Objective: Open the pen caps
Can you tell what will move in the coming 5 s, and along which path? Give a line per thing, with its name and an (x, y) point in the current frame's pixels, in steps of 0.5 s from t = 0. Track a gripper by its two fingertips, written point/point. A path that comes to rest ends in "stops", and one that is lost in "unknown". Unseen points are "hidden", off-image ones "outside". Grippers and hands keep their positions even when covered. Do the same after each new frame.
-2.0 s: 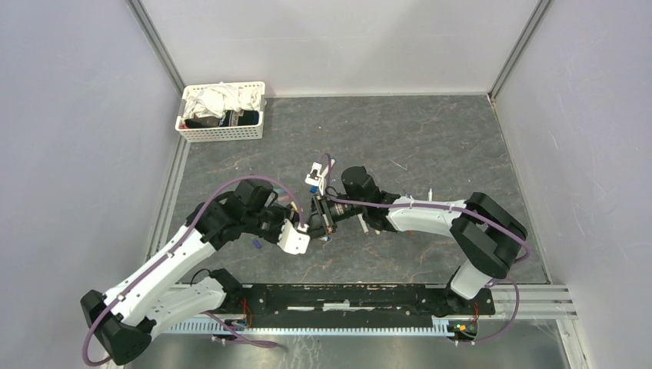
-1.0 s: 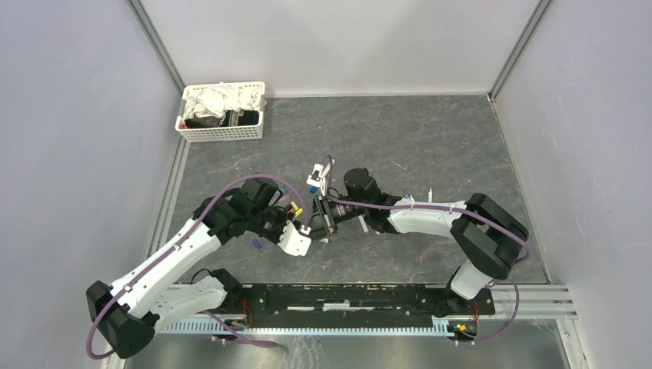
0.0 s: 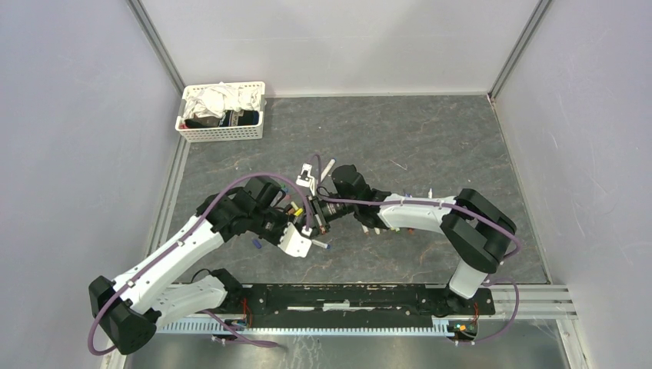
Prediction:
thin white pen: (313, 242) (320, 240) (366, 261) (377, 242) (388, 223) (392, 215) stops
thick white marker: (325, 172) (325, 172) (325, 172) (325, 172) (325, 172) (325, 172) (325, 172) (325, 172) (327, 172) (333, 171) (323, 159)
blue marker cap: hidden hidden (315, 189) (315, 189) (315, 189) (315, 189) (315, 189) (315, 189) (319, 189) (331, 189) (321, 183)
robot's left gripper: (295, 230)/(293, 233) (253, 203)/(253, 206) (269, 208)/(268, 210) (284, 193)/(284, 196) (284, 188)/(286, 197) (282, 161)/(292, 183) (269, 159)/(285, 179) (259, 158)/(279, 176) (257, 163)/(277, 181) (257, 166)/(277, 183) (276, 177)/(295, 189)
robot's right gripper: (292, 245)/(292, 245) (331, 254)/(331, 254) (344, 262)/(344, 262) (363, 201)/(363, 201) (373, 199)/(373, 199) (376, 202)/(378, 202) (376, 198)/(381, 197) (329, 164)/(340, 163) (325, 168)/(334, 167) (335, 169)/(335, 169) (327, 160)/(327, 160)

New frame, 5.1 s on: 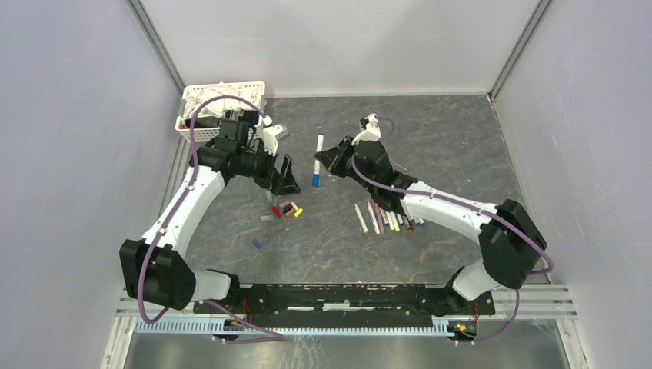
thick white marker: (319, 154) (308, 156) (308, 156) (309, 164) (303, 187) (298, 210) (303, 225) (324, 233) (346, 242) (362, 235) (376, 224)
blue marker cap: (316, 180) (303, 180) (300, 180) (297, 183) hidden hidden hidden hidden hidden hidden hidden
robot's left gripper: (282, 179)/(299, 190) (296, 183)/(306, 192) (304, 189)/(305, 190) (295, 195)/(296, 195) (267, 213)/(267, 214) (266, 212)/(265, 214) (271, 208)/(267, 221) (272, 214)/(271, 218) (262, 215)/(261, 219) (290, 197)/(290, 200) (299, 191)/(300, 198)
robot's right gripper: (319, 155)/(319, 155) (307, 153)/(307, 153) (308, 155)/(308, 155) (307, 160)/(317, 161) (310, 177)/(318, 174) (288, 225)/(293, 220) (285, 228)/(286, 228) (288, 226)/(289, 225) (337, 244)/(338, 243) (374, 214)/(375, 213) (396, 208)/(397, 208)

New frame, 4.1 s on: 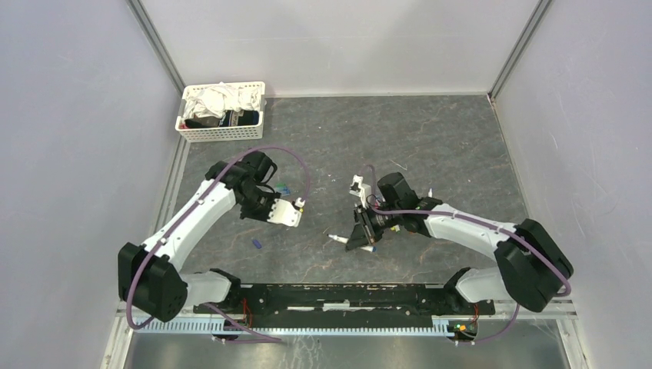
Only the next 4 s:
thick white marker: (351, 243) (366, 232) (380, 222) (394, 211) stops
robot's left gripper: (264, 214)/(262, 218) (296, 192)/(296, 195) (299, 189)/(301, 201) (291, 164)/(301, 185) (244, 161)/(266, 170) (243, 172)/(266, 175) (240, 184)/(264, 187) (238, 173)/(263, 176) (238, 173)/(263, 176)
robot's right gripper: (346, 247)/(347, 247) (383, 207)/(385, 207) (396, 208)/(397, 208) (391, 208)/(400, 208) (396, 185)/(418, 186) (453, 201)/(481, 209) (458, 183)/(486, 194) (445, 177)/(474, 179) (444, 177)/(474, 180)

